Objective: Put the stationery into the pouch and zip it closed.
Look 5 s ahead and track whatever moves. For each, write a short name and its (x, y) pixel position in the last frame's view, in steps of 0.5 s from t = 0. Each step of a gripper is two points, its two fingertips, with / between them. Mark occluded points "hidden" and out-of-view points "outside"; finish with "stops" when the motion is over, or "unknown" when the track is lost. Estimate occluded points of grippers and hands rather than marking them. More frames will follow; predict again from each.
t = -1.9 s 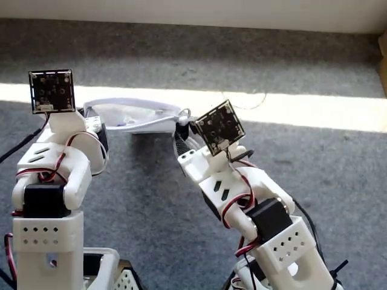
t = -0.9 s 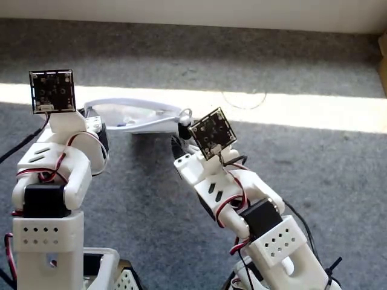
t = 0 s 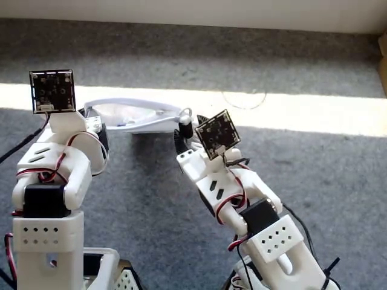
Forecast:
translucent white zipper pouch: (134, 117) (134, 117) (134, 117) (135, 119) (137, 124) (146, 137) (151, 138) (159, 137) (171, 135) (184, 131) (198, 127)
left gripper: (85, 110)/(90, 108) (85, 110)/(90, 108) (85, 110)/(90, 108) (86, 109)/(91, 108) (88, 110)/(93, 108) (105, 123)/(109, 123) (115, 121)/(120, 121) (130, 119)/(135, 119) (151, 115)/(158, 116) (173, 112)/(183, 116) (193, 113)/(208, 124)
right gripper: (176, 129)/(198, 115) (175, 129)/(190, 122) (174, 131)/(185, 124) (178, 133)/(186, 129) (178, 148)/(185, 143) (181, 156)/(192, 149) (183, 166)/(193, 160) (186, 174)/(193, 168) (187, 177)/(195, 171) (186, 181)/(194, 174) (184, 184)/(191, 178)

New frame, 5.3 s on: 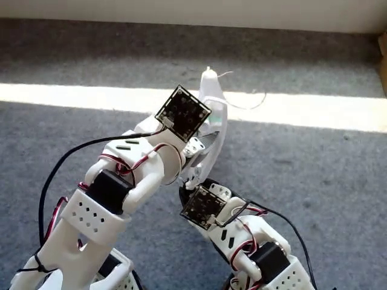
translucent white zipper pouch: (206, 127) (207, 127) (218, 130) (215, 128) (217, 129) (222, 132) (222, 132) (222, 132) (224, 134) (231, 140) (237, 146)
left gripper: (203, 117)/(219, 132) (203, 115)/(220, 131) (212, 121)/(230, 140) (209, 102)/(235, 129) (211, 107)/(241, 135) (217, 116)/(250, 146) (209, 111)/(242, 139) (176, 102)/(213, 126) (143, 106)/(183, 124) (138, 115)/(176, 128) (134, 124)/(169, 132)

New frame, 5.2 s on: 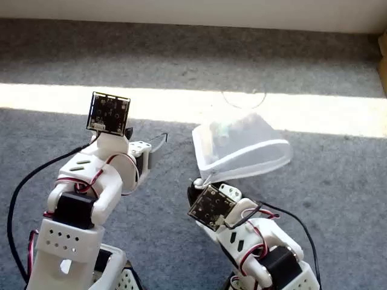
translucent white zipper pouch: (239, 148) (240, 151) (237, 146) (236, 140) (238, 150) (235, 149) (235, 149) (235, 154) (235, 160) (236, 164) (238, 167)
left gripper: (132, 128)/(166, 134) (134, 130)/(168, 138) (135, 131)/(168, 138) (138, 138)/(169, 148) (143, 147)/(175, 161) (134, 147)/(173, 165) (149, 158)/(187, 182) (160, 158)/(196, 184) (172, 158)/(204, 187) (179, 155)/(210, 187) (187, 159)/(214, 191)
right gripper: (189, 187)/(197, 181) (191, 186)/(198, 181) (195, 188)/(202, 183) (192, 184)/(199, 179) (200, 190)/(207, 185) (199, 182)/(206, 178) (199, 182)/(206, 178) (199, 191)/(207, 186) (200, 200)/(207, 195) (199, 205)/(206, 199) (204, 215)/(211, 209)

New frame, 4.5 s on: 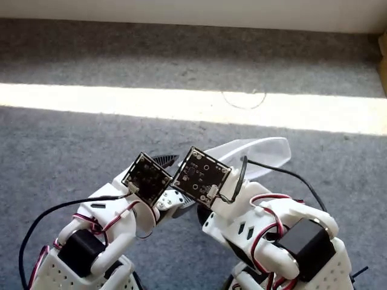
left gripper: (179, 155)/(210, 187) (187, 159)/(214, 191) (192, 160)/(218, 193) (201, 164)/(221, 195) (205, 166)/(222, 193) (209, 167)/(223, 191) (212, 172)/(219, 183) (213, 173)/(217, 182) stops
right gripper: (199, 205)/(206, 199) (204, 215)/(211, 209) (209, 216)/(217, 211) (211, 216)/(218, 211) (211, 216)/(218, 211) (210, 216)/(218, 210) (210, 216)/(218, 210) (221, 202)/(229, 198) (221, 198)/(229, 194) (232, 189)/(239, 185) (235, 179)/(243, 175)

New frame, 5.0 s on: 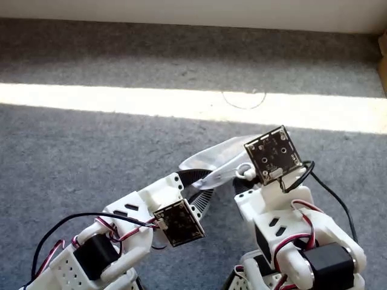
translucent white zipper pouch: (236, 158) (234, 155) (232, 155) (230, 154) (230, 154) (230, 153) (230, 153) (230, 152) (230, 153) (230, 154) (227, 155)
left gripper: (213, 171)/(216, 181) (212, 169)/(215, 178) (210, 168)/(214, 178) (208, 167)/(212, 177) (207, 167)/(211, 176) (206, 167)/(209, 176) (206, 167)/(209, 176) (205, 166)/(209, 175) (205, 166)/(209, 175) (204, 166)/(208, 175) (199, 167)/(203, 176)
right gripper: (235, 179)/(243, 175) (242, 165)/(253, 160) (244, 163)/(255, 157) (255, 155)/(266, 150) (266, 150)/(276, 146) (276, 145)/(286, 141) (276, 145)/(286, 141) (287, 141)/(298, 138) (295, 140)/(305, 137) (301, 139)/(311, 137) (306, 140)/(316, 138)

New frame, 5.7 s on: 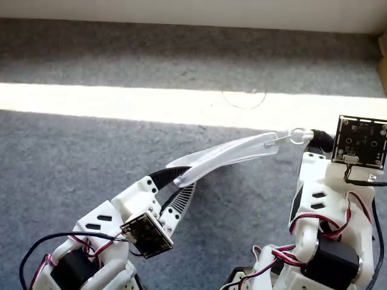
translucent white zipper pouch: (223, 156) (213, 150) (202, 144) (177, 131) (151, 116) (145, 114) (151, 121) (154, 130) (164, 145) (174, 161) (183, 173)
left gripper: (192, 167)/(197, 177) (180, 161)/(186, 169) (169, 155)/(176, 162) (150, 143)/(159, 149) (132, 133)/(141, 139) (129, 130)/(149, 137) (131, 134)/(164, 141) (128, 139)/(164, 145) (119, 138)/(149, 142) (108, 137)/(131, 137) (100, 136)/(116, 134)
right gripper: (312, 140)/(322, 138) (310, 140)/(319, 139) (308, 140)/(317, 139) (294, 141)/(300, 141) (266, 148)/(270, 148) (254, 150)/(258, 151) (254, 150)/(257, 151) (253, 150)/(257, 151) (251, 152)/(255, 152) (247, 154)/(252, 154) (244, 156)/(249, 155)

